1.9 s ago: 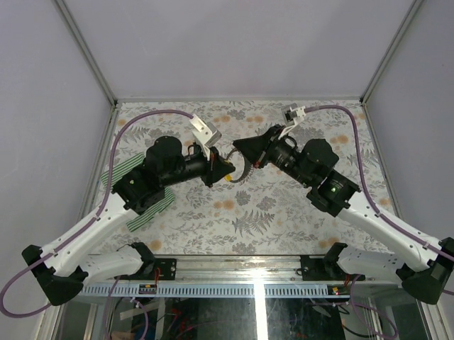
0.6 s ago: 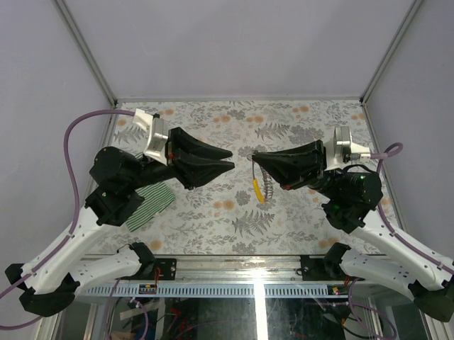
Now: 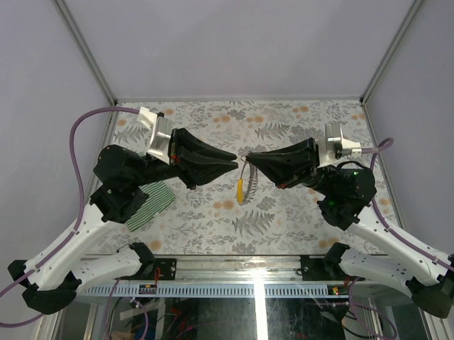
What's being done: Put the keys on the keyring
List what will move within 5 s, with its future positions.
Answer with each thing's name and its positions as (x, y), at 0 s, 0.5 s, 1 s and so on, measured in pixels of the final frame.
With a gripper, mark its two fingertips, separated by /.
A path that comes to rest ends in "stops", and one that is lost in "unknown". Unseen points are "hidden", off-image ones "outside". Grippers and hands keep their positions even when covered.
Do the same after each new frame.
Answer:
large keyring with yellow sleeve: (248, 181) (247, 183) (246, 185) (240, 186) (237, 189) (240, 195) (244, 200) (242, 205) (236, 208) (249, 206) (271, 201)
robot's left gripper: (238, 156)/(238, 162) (242, 156)/(243, 162) (244, 159)/(244, 162) (244, 160)/(244, 160) (242, 164)/(242, 164) (238, 178)/(238, 178) (237, 184)/(237, 184) (238, 187)/(238, 187) (238, 188)/(238, 188) (237, 172)/(240, 187) (250, 157)/(258, 167)
robot's right gripper: (248, 154)/(248, 154) (248, 155)/(248, 155) (246, 155)/(246, 155) (246, 155)/(246, 155) (249, 161)/(250, 153) (248, 175)/(249, 162) (239, 185)/(240, 177) (240, 187)/(240, 182) (238, 186)/(238, 186) (249, 187)/(249, 187) (279, 183)/(279, 183)

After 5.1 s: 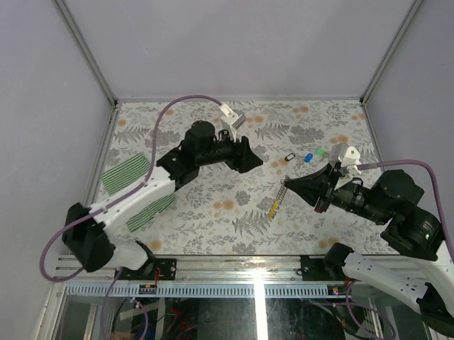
large keyring with yellow sleeve: (278, 198) (283, 194) (281, 196) (279, 194) (278, 195) (278, 195) (279, 197) (279, 202) (268, 207) (245, 214) (230, 216)
key with black tag: (290, 157) (290, 157) hidden hidden hidden (291, 159) (292, 161) (285, 159) (263, 159) (234, 164) (215, 173)
robot's left gripper: (253, 154)/(262, 160) (276, 153)/(285, 156) (276, 146)/(290, 151) (280, 145)/(294, 149) (284, 147)/(291, 149) (287, 148)/(289, 149) (287, 151)/(287, 151) (280, 155)/(280, 155) (257, 153)/(257, 153) (226, 156)/(226, 156) (214, 169)/(214, 169)
robot's right gripper: (284, 181)/(284, 181) (290, 174)/(290, 174) (287, 176)/(287, 176) (286, 176)/(286, 176) (286, 176)/(286, 176) (286, 176)/(286, 176) (286, 177)/(286, 177) (286, 180)/(286, 180) (270, 191)/(270, 191) (248, 198)/(248, 198) (231, 199)/(231, 199)

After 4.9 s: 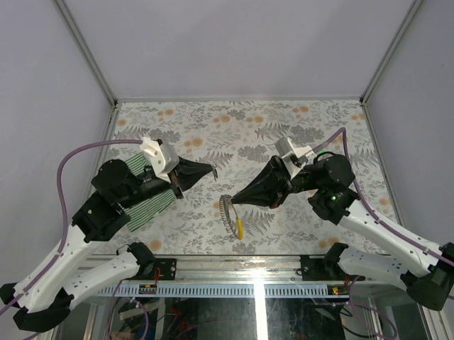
large keyring with yellow sleeve: (231, 217) (226, 213) (225, 208) (226, 205) (225, 203) (227, 200) (230, 199) (230, 198) (230, 195) (232, 192) (233, 191)
key with black tag: (215, 172) (214, 181) (216, 181) (216, 185) (219, 188) (222, 188) (225, 186) (227, 185) (228, 182) stops
robot's left gripper: (214, 167)/(214, 167) (214, 177)/(214, 177) (218, 186)/(218, 186) (218, 188)/(218, 188) (220, 189)/(220, 190) (220, 188)/(220, 188) (217, 178)/(219, 186) (220, 165)/(223, 177) (227, 167)/(228, 174) (228, 169)/(229, 174) (232, 172)/(232, 172)
robot's right gripper: (232, 199)/(232, 199) (226, 192)/(226, 192) (224, 186)/(224, 186) (223, 184)/(223, 184) (225, 181)/(225, 181) (226, 178)/(226, 178) (229, 177)/(229, 177) (230, 176)/(230, 176) (230, 173)/(230, 173) (232, 170)/(232, 170) (232, 169)/(232, 169)

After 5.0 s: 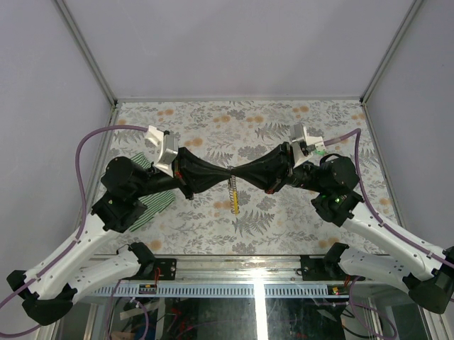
large keyring with yellow sleeve: (233, 191) (233, 192) (233, 193) (226, 199) (230, 202) (233, 203) (232, 202) (238, 204) stops
key with black tag: (230, 180) (230, 182) (230, 179) (227, 185) (227, 190) (227, 190) (229, 190) (233, 191) stops
robot's left gripper: (232, 172)/(232, 172) (232, 173)/(232, 174) (231, 175)/(231, 176) (227, 182)/(227, 182) (229, 185)/(229, 186) (229, 186)/(229, 186) (227, 182)/(227, 188) (225, 182)/(226, 191) (229, 182)/(229, 190) (232, 183)/(232, 188) (232, 184)/(232, 185)
robot's right gripper: (232, 169)/(232, 169) (236, 174)/(237, 170) (241, 182)/(242, 170) (235, 186)/(236, 175) (230, 183)/(230, 177) (229, 184)/(229, 180) (229, 182)/(229, 182) (235, 181)/(235, 181) stops

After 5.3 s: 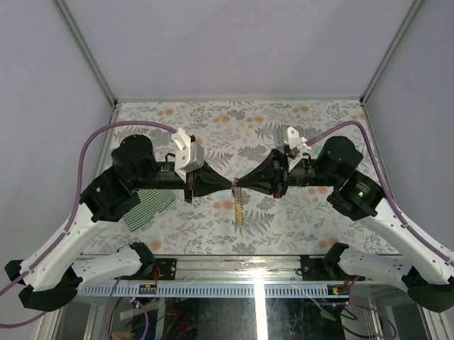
large keyring with yellow sleeve: (238, 203) (236, 198) (237, 192) (239, 185) (238, 182) (238, 184) (238, 186) (239, 188) (238, 192) (232, 201) (233, 202)
key with black tag: (233, 191) (233, 184) (234, 177) (236, 172) (236, 167) (237, 169) (237, 171) (238, 173) (235, 177) (232, 187) (231, 189)
robot's left gripper: (232, 185)/(232, 185) (232, 181)/(232, 181) (233, 173)/(233, 173) (236, 172)/(236, 177) (230, 165)/(231, 173) (235, 160)/(236, 169) (238, 165)/(238, 167) (240, 166)/(240, 166) (236, 172)/(236, 173) (232, 183)/(232, 184) (231, 186)/(231, 186)
robot's right gripper: (236, 182)/(236, 182) (234, 175)/(234, 175) (237, 164)/(237, 164) (243, 157)/(243, 157) (240, 158)/(240, 158) (239, 161)/(239, 161) (239, 162)/(239, 162) (239, 164)/(239, 159) (246, 172)/(247, 161) (236, 185)/(236, 176) (234, 186)/(234, 176)

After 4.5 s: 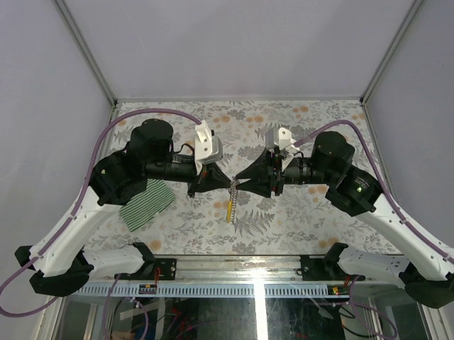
robot's right gripper: (236, 185)/(236, 176) (234, 186)/(234, 176) (232, 184)/(232, 183) (234, 182)/(234, 182) (238, 182)/(238, 182) (239, 183)/(239, 183) (240, 184)/(240, 184) (240, 186)/(240, 186) (239, 185)/(239, 185) (241, 184)/(241, 184) (242, 181)/(242, 181)

